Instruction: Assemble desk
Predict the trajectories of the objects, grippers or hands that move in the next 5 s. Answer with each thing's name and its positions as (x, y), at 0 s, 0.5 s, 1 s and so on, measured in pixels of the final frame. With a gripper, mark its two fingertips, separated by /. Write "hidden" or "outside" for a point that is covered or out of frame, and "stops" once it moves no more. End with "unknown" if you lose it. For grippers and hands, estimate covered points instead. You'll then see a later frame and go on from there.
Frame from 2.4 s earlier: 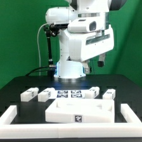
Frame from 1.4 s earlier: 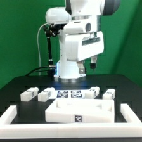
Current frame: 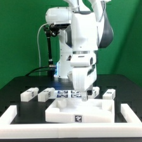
white square tabletop: (81, 110) (81, 110) (80, 110) (81, 111) (85, 112) (90, 113) (91, 115) (91, 116) stops
robot gripper: (85, 101)/(90, 95) (85, 104)/(89, 99) (86, 103)/(88, 100) (87, 103)/(88, 101) (89, 104)/(90, 102) (91, 105)/(91, 103) (92, 107)/(91, 105) (92, 109)/(90, 105) (93, 110)/(89, 103) (93, 108)/(91, 100) (97, 100)/(102, 93)

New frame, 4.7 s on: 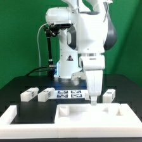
robot gripper: (94, 106)/(93, 99) (99, 96)/(108, 89) (98, 93)/(118, 89) (97, 93)/(122, 90) (95, 92)/(118, 91) (94, 93)/(115, 91) (95, 94)/(117, 92) (97, 94)/(118, 93) (99, 96)/(118, 96) (103, 97)/(114, 97) (102, 95)/(113, 94)

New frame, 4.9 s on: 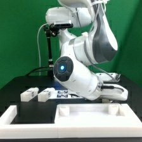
white table leg with tags: (109, 96) (106, 86) (103, 77) (101, 73) (104, 74) (113, 72) (122, 73) (124, 77) (133, 79) (130, 84) (125, 90)
robot gripper: (103, 97)/(114, 97) (99, 86)/(111, 85) (95, 75)/(107, 73) (92, 69)/(106, 66) (96, 65)/(110, 63) (105, 60)/(121, 58) (115, 60)/(131, 57) (116, 63)/(132, 60) (124, 65)/(140, 62) (121, 69)/(137, 66) (116, 75)/(132, 72)

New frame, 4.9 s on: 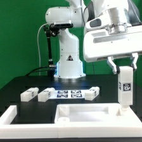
white table leg with tags: (126, 89) (121, 94) (122, 96) (122, 98) (123, 100) (122, 101) stops
robot gripper: (117, 74)/(133, 71) (113, 79)/(128, 76) (114, 81)/(129, 78) (114, 83)/(130, 81) (114, 86)/(131, 83) (111, 87)/(133, 85) (109, 88)/(136, 84) (108, 87)/(136, 84) (108, 87)/(136, 83) (107, 87)/(135, 83) (110, 92)/(137, 89)

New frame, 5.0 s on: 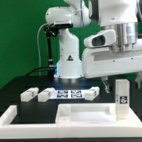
robot gripper: (110, 92)/(137, 89) (114, 92)/(130, 91) (112, 92)/(125, 93) (111, 92)/(125, 94) (107, 92)/(132, 93) (108, 92)/(139, 91) (107, 91)/(138, 88) (111, 89)/(133, 86) (114, 89)/(132, 85) (116, 91)/(132, 86) (117, 91)/(130, 87)

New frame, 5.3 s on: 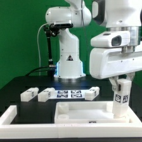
white table leg with tags: (122, 100) (123, 102) (121, 103) (120, 102) (119, 102) (121, 102) stops
robot gripper: (117, 91)/(129, 87) (116, 93)/(131, 91) (113, 93)/(130, 92) (114, 91)/(126, 92) (116, 91)/(122, 93) (110, 91)/(126, 91) (105, 93)/(130, 91) (111, 95)/(140, 91) (113, 95)/(136, 93) (113, 94)/(129, 95) (112, 94)/(123, 96)

